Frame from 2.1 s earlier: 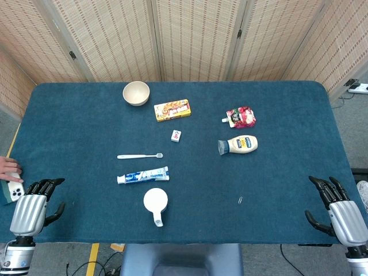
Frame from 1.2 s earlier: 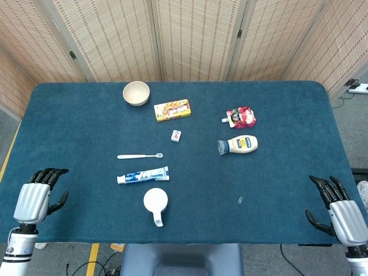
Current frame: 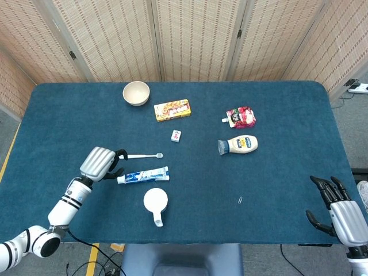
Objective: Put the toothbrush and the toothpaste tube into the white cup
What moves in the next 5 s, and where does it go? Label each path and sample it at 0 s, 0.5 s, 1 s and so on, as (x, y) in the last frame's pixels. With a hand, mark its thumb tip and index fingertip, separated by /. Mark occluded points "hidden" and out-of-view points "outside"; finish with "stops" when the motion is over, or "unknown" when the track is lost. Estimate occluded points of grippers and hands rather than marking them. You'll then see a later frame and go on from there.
white toothbrush: (140, 156) (140, 156) (140, 156) (140, 156) (140, 156) (140, 156) (140, 156) (144, 159) (151, 170) (160, 193) (164, 199)
left robot hand: (122, 169)/(127, 159) (133, 165)/(137, 154) (134, 161)/(138, 151) (135, 160)/(138, 153) (136, 159)/(139, 154) (136, 159)/(138, 154) (136, 159)/(139, 153) (143, 162)/(144, 156) (151, 173)/(152, 166) (164, 195)/(165, 188) (167, 202)/(168, 195)

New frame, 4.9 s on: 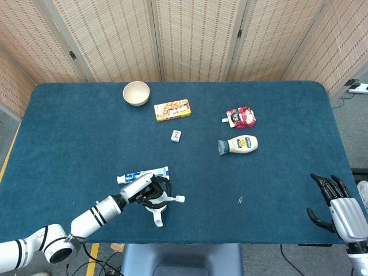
blue and white toothpaste tube: (144, 176) (144, 176) (144, 176) (144, 176) (144, 176) (144, 176) (143, 175) (139, 171) (138, 170) (138, 168) (135, 161)
left robot hand: (167, 202)/(169, 195) (164, 201)/(166, 194) (159, 202)/(168, 188) (147, 174)/(154, 162) (148, 176)/(156, 162) (146, 181)/(156, 163) (140, 181)/(150, 164) (133, 176)/(142, 158) (136, 178)/(144, 163) (137, 176)/(143, 164) (137, 168)/(140, 156)

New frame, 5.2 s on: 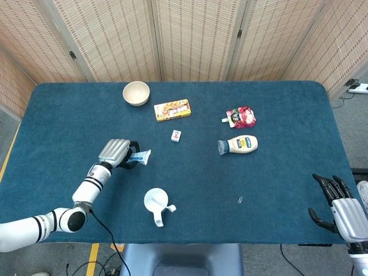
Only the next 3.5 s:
blue and white toothpaste tube: (133, 158) (136, 156) (145, 175) (153, 189) (155, 197) (155, 200) (155, 198) (152, 200)
left robot hand: (136, 163)/(138, 152) (135, 162)/(133, 146) (140, 182)/(146, 165) (147, 197)/(156, 180) (148, 204)/(158, 187) (148, 205)/(158, 191) (147, 202)/(161, 179) (126, 182)/(136, 155)

